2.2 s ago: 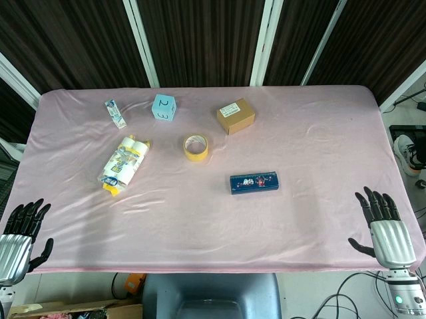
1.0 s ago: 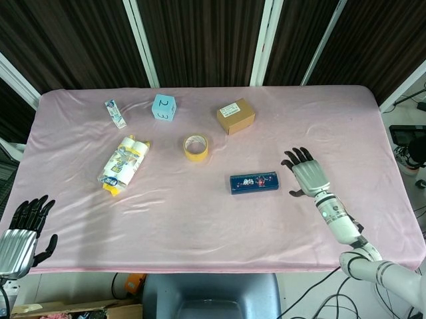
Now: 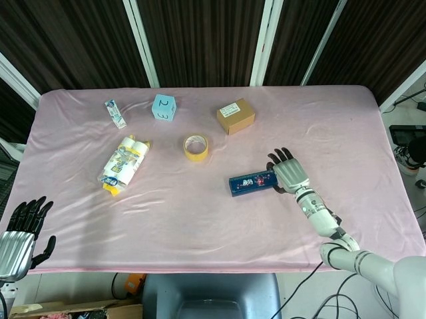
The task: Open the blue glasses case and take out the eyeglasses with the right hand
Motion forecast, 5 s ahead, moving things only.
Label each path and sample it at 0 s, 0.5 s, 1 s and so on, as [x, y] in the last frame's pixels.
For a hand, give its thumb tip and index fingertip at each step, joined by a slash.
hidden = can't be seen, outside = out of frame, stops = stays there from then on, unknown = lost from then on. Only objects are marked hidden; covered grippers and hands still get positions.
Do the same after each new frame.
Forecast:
blue glasses case: [253, 183] [252, 183] [252, 183] [251, 184] [250, 185] [250, 182] [250, 181] [250, 181] [250, 181] [247, 182] [234, 191]
wire-rimmed eyeglasses: hidden hidden hidden hidden [250, 189] [250, 189] [250, 189] [250, 189] [250, 189] [248, 190] [240, 196]
right robot hand: [273, 185]/[268, 168] [271, 184]/[266, 168] [271, 183]/[265, 167] [269, 182]/[263, 167] [266, 179]/[260, 166] [266, 171]/[260, 153] [268, 172]/[257, 140] [260, 189]/[246, 164] [248, 200]/[236, 185] [240, 205]/[228, 190] [240, 222]/[224, 206]

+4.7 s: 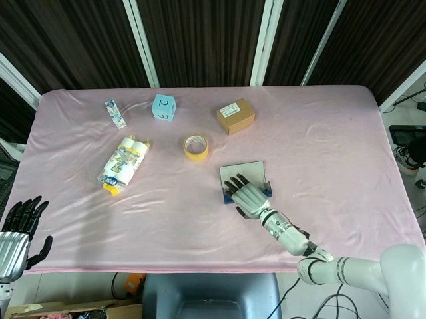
blue glasses case: [245, 182] [233, 197] [245, 214] [259, 213] [268, 212] stops
wire-rimmed eyeglasses: [247, 191] [240, 199] [249, 209] [258, 209] [260, 205] stops
right robot hand: [237, 207]/[225, 193] [247, 228]/[231, 212] [278, 235]/[264, 220] [293, 223]/[281, 209] [291, 207]/[280, 193] [289, 202]/[276, 184] [273, 198]/[261, 183] [268, 199]/[256, 185] [263, 200]/[252, 186] [261, 199]/[251, 187] [259, 198]/[250, 187]

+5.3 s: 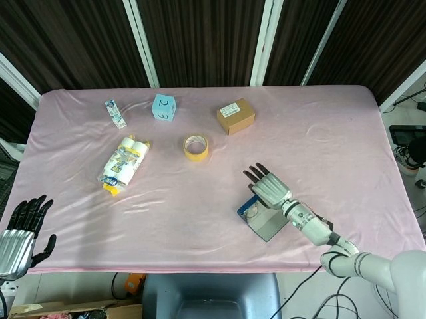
blue glasses case: [268, 211] [262, 205] [259, 200] [258, 200] [260, 194] [273, 181] [283, 173] stops
wire-rimmed eyeglasses: [259, 204] [255, 197] [256, 200] [260, 212] [264, 211] [269, 212] stops
right robot hand: [258, 198]/[250, 187] [256, 191]/[248, 178] [254, 188]/[246, 176] [253, 189]/[245, 178] [256, 184]/[249, 171] [270, 171]/[264, 155] [283, 167]/[275, 143] [288, 185]/[274, 161] [281, 209]/[271, 192] [273, 211]/[265, 197] [271, 209]/[264, 197]

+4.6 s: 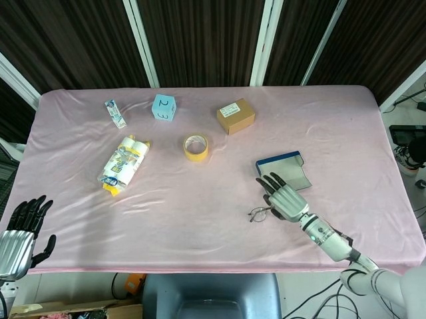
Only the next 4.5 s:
wire-rimmed eyeglasses: [269, 212] [269, 212] [269, 212] [269, 212] [269, 212] [251, 204] [221, 198] [198, 197] stops
right robot hand: [272, 210]/[264, 197] [271, 209]/[264, 197] [270, 209]/[263, 197] [270, 209]/[262, 198] [269, 209]/[261, 198] [250, 202]/[244, 190] [221, 196]/[215, 184] [199, 199]/[188, 180] [240, 204]/[225, 173] [325, 223]/[328, 184]

